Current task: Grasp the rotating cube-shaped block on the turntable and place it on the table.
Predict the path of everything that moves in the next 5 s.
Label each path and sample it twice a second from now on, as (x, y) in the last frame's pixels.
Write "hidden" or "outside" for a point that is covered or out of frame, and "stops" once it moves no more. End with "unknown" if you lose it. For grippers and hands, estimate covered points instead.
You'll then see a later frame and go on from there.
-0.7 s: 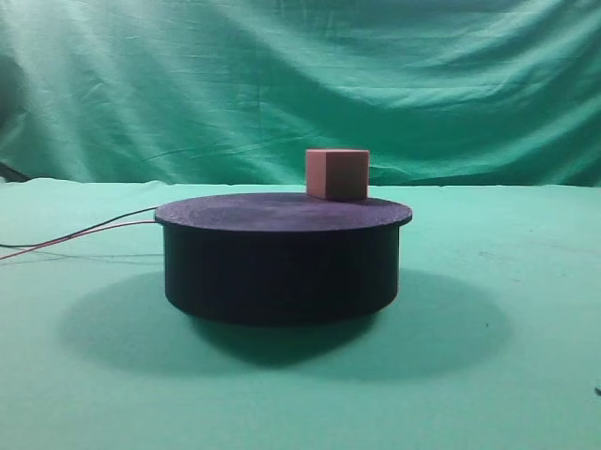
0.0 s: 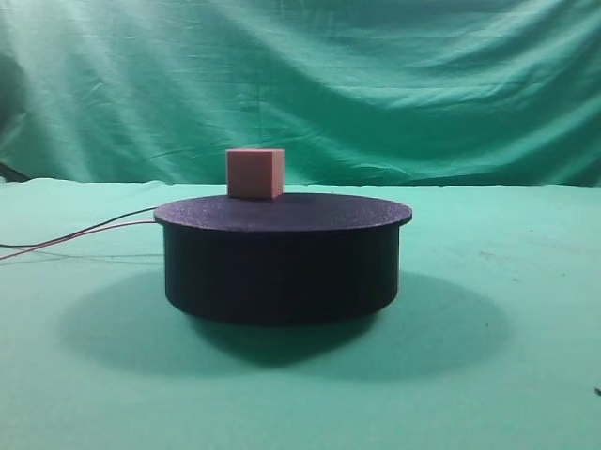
pink cube block: (255, 172) (211, 177) (186, 182) (211, 189) (285, 192) (357, 188) hidden hidden hidden hidden hidden

